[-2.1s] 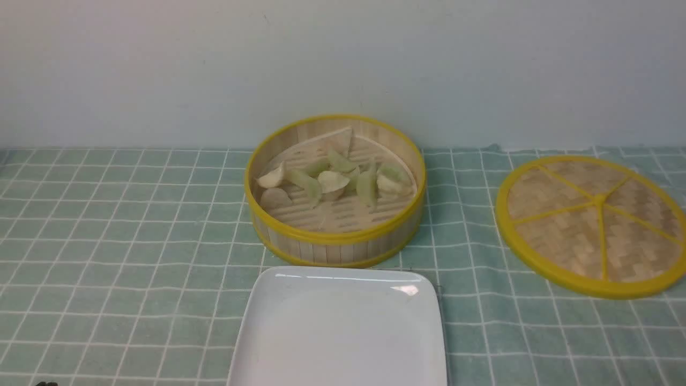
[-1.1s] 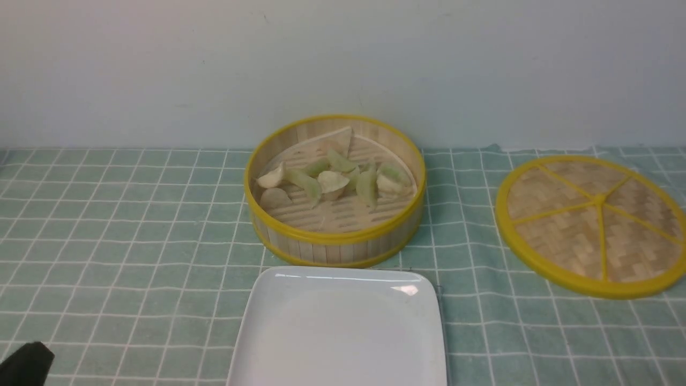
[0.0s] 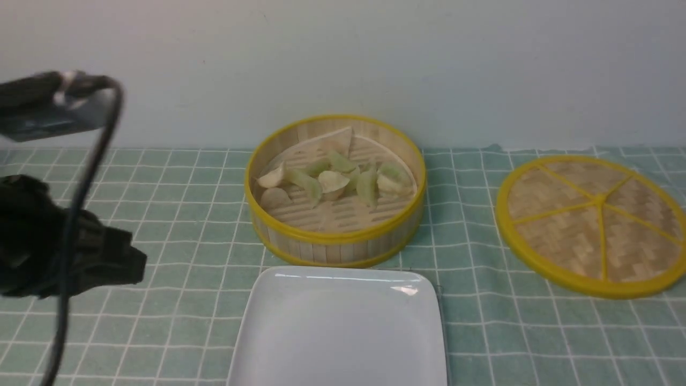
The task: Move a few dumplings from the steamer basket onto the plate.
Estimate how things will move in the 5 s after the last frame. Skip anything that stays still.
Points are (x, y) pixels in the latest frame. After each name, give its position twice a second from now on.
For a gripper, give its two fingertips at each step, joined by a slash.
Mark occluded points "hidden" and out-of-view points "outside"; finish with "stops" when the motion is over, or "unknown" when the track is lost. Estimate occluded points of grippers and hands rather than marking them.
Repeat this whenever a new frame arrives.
white dumpling: (272, 177) (272, 177) (272, 177) (272, 178) (277, 166) (297, 195) (325, 317) (338, 346) stops
robot's left gripper: (135, 271)/(135, 271) (215, 159)/(215, 159) (275, 137)/(290, 146) (275, 168)/(291, 179) (290, 158)/(300, 164) (323, 153)/(335, 160) (343, 324)/(355, 334) (312, 273)/(325, 284) (177, 225)/(177, 225) (73, 267)/(73, 267) outside
robot's right gripper: outside (685, 305)/(685, 305) (662, 284)/(662, 284) (663, 305)/(663, 305) (664, 314)/(664, 314) (654, 309)/(655, 309) (654, 316)/(654, 316) (611, 231)/(611, 231) (443, 174)/(444, 174) (359, 174)/(376, 161) (354, 182)/(366, 172)

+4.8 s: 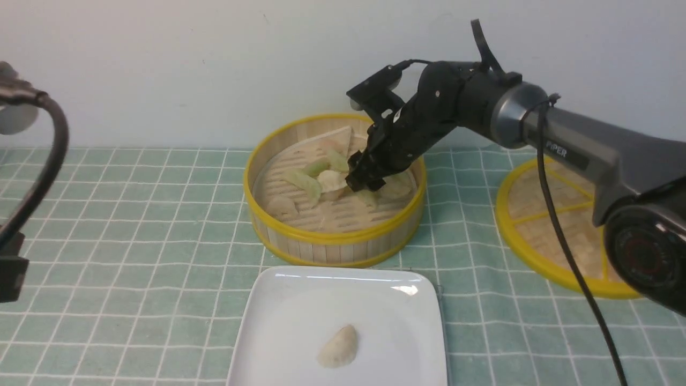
green dumpling: (367, 187) (372, 169) (365, 218) (319, 271) (285, 278) (285, 286) (285, 294) stops
robot's left gripper: (6, 247)/(6, 247) outside outside (5, 305)/(5, 305) (6, 309)/(6, 309) (7, 307)/(7, 307) (57, 249)/(57, 249) outside outside outside outside
robot's right gripper: (352, 184)/(372, 169) (357, 172)/(370, 163) (355, 117)/(371, 109) (308, 292)/(325, 280) (312, 252)/(329, 240) (520, 87)/(520, 87) outside outside stops

